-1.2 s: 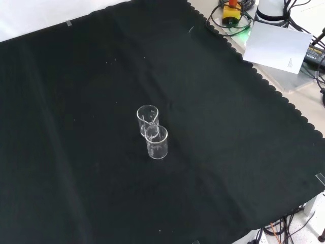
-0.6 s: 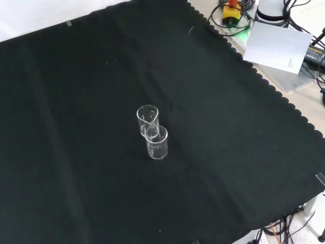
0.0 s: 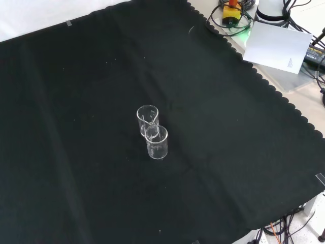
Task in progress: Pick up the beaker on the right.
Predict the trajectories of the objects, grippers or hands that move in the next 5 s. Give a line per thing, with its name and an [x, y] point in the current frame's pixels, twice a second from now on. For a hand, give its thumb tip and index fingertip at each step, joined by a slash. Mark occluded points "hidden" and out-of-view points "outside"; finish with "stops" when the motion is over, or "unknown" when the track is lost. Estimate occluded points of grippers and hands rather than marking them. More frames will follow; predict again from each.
white robot hand: outside outside [156, 23]/[124, 20] [157, 44]/[124, 41] [158, 64]/[124, 63] [159, 81]/[124, 82] [162, 94]/[125, 97] [163, 100]/[126, 104] [164, 105]/[126, 109] [164, 110]/[127, 114] [164, 112]/[126, 116]

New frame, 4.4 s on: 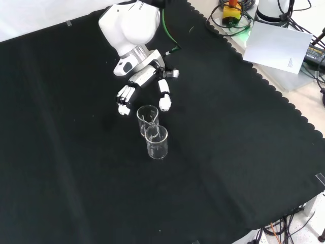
clear glass beaker: [148, 122] [148, 122] [148, 122] [148, 122] [148, 122] [148, 122] [148, 122] [148, 122] [148, 122] [147, 120] [146, 114]
white robot hand: [165, 109]/[127, 113] [164, 112]/[126, 116] [164, 114]/[126, 118] [164, 116]/[126, 121] [164, 117]/[126, 122] [165, 119]/[127, 124] [165, 120]/[128, 125] [164, 121]/[129, 126] [163, 122]/[132, 126] [161, 121]/[136, 125] [159, 116]/[135, 119]

